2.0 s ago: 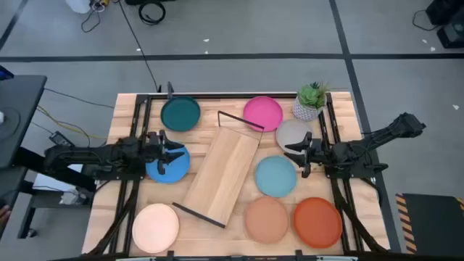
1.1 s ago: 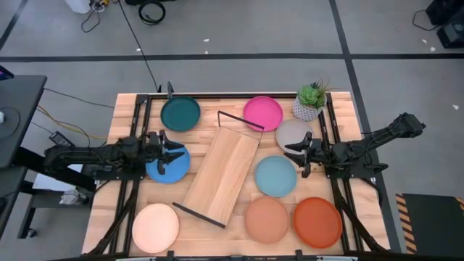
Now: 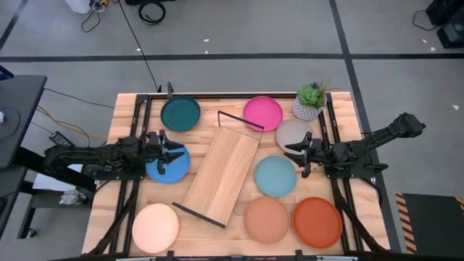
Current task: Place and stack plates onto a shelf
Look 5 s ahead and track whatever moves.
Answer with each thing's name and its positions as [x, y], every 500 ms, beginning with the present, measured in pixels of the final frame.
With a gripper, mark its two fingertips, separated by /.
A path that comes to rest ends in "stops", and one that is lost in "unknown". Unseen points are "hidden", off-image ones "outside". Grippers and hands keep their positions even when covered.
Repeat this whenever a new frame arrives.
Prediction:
robot's left gripper: [185, 146]/[185, 153] [184, 143]/[183, 150] [181, 140]/[181, 147] [177, 136]/[177, 144] [175, 127]/[177, 134] stops
robot's right gripper: [284, 153]/[285, 146] [286, 144]/[288, 137] [286, 143]/[287, 136] [274, 132]/[277, 125] [271, 132]/[274, 125] [276, 143]/[280, 138] [283, 148]/[288, 141] [288, 152]/[293, 144] [291, 152]/[296, 145] [289, 153]/[294, 146] [290, 154]/[293, 150]

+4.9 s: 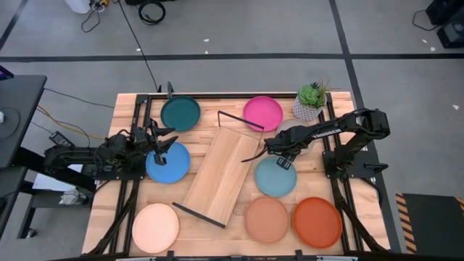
gray plate: [295, 137] [296, 137] [297, 138] [297, 139] [297, 139] [297, 139] [297, 139] [300, 141] [292, 144] [261, 158] [241, 153]
robot's left gripper: [176, 129]/[178, 136] [176, 129]/[178, 136] [177, 129]/[179, 137] [177, 129]/[179, 137] [177, 129]/[179, 137] [177, 129]/[178, 137] [176, 129]/[178, 137] [178, 132]/[179, 139] [180, 135]/[180, 141] stops
robot's right gripper: [290, 154]/[293, 149] [292, 153]/[292, 152] [291, 147]/[291, 147] [287, 151]/[288, 149] [290, 157]/[293, 151] [288, 157]/[292, 151] [290, 157]/[293, 152] [295, 157]/[296, 157] [290, 160]/[290, 159] [264, 182]/[264, 182] [245, 174]/[245, 174]

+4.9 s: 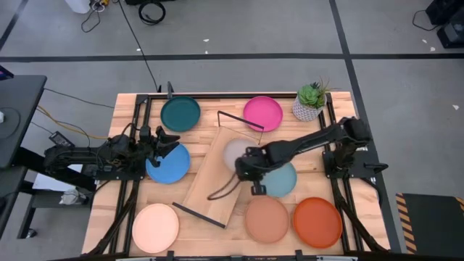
gray plate: [242, 155] [234, 143] stops
dark teal plate: [181, 114] [181, 114] [181, 114] [181, 114] [181, 114] [181, 114] [181, 114] [181, 114] [181, 113] [181, 122] [193, 144]
robot's left gripper: [180, 137]/[180, 143] [181, 138]/[180, 143] [182, 139]/[181, 145] [182, 139]/[182, 146] [177, 123]/[180, 130] [191, 119]/[195, 123] [191, 123]/[196, 128] [188, 129]/[192, 135] [186, 129]/[188, 133] [186, 134]/[186, 135] [192, 162]/[192, 163]
robot's right gripper: [248, 177]/[248, 176] [239, 164]/[239, 163] [248, 165]/[248, 160] [267, 173]/[267, 168] [269, 166]/[270, 161] [270, 158]/[271, 154] stops

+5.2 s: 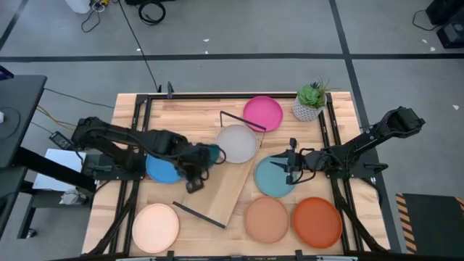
dark teal plate: [201, 156] [203, 181] [207, 183] [210, 186] stops
robot's left gripper: [202, 177]/[202, 177] [216, 190]/[216, 191] [226, 196]/[226, 197] [225, 198]/[226, 199] [224, 195]/[229, 201] [215, 178]/[219, 184] [197, 159]/[200, 165] [194, 139]/[196, 144] [205, 139]/[207, 146] [206, 140]/[208, 146] [205, 145]/[206, 152]
robot's right gripper: [270, 161]/[271, 156] [271, 167]/[271, 162] [271, 167]/[271, 162] [270, 168]/[270, 163] [271, 170]/[270, 164] [271, 172]/[271, 167] [272, 176]/[271, 171] [273, 171]/[273, 166] [280, 187]/[279, 182] [290, 194]/[287, 185] [291, 192]/[290, 189]

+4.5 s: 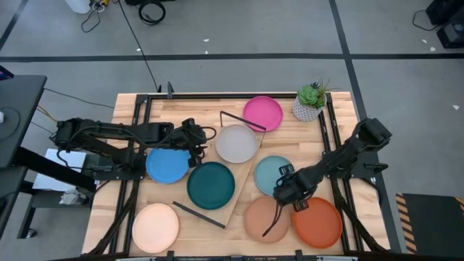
light blue plate: [276, 176] [275, 174] [274, 172] [268, 166] [244, 148] [236, 143] stops
robot's left gripper: [206, 140]/[208, 146] [205, 145]/[206, 152] [203, 144]/[203, 151] [206, 154]/[204, 161] [203, 143]/[202, 150] [200, 143]/[200, 150] [199, 144]/[199, 150] [195, 139]/[196, 145] [195, 139]/[196, 145] [199, 131]/[201, 137] [213, 129]/[216, 134]
robot's right gripper: [290, 194]/[287, 185] [291, 192]/[290, 189] [293, 189]/[293, 188] [280, 187]/[280, 187] [256, 166]/[255, 166] [250, 158]/[249, 158] [252, 157]/[249, 153] [259, 152]/[258, 147] [256, 148]/[255, 144] [265, 155]/[265, 150] [273, 142]/[274, 137]

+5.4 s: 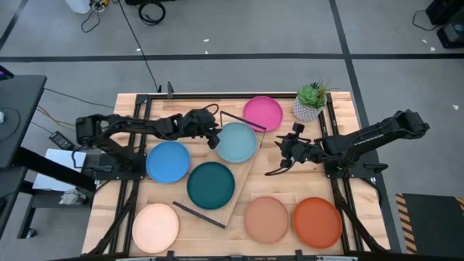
magenta plate: [262, 114] [262, 114] [262, 114] [262, 114] [262, 114] [262, 114] [262, 114] [268, 115] [276, 116] [275, 104] [255, 109]
robot's left gripper: [219, 125]/[222, 130] [218, 128]/[221, 132] [220, 133]/[221, 139] [211, 145]/[211, 151] [203, 147]/[203, 155] [202, 148]/[202, 155] [200, 149]/[200, 156] [200, 149]/[200, 156] [200, 150]/[200, 157] [202, 147]/[201, 155] [211, 134]/[213, 147]
robot's right gripper: [275, 141]/[277, 137] [274, 147]/[275, 143] [275, 147]/[276, 142] [273, 140]/[275, 131] [272, 137]/[275, 128] [277, 129]/[279, 121] [276, 132]/[277, 124] [275, 131]/[275, 125] [278, 134]/[278, 134] [274, 124]/[274, 123] [263, 128]/[263, 127]

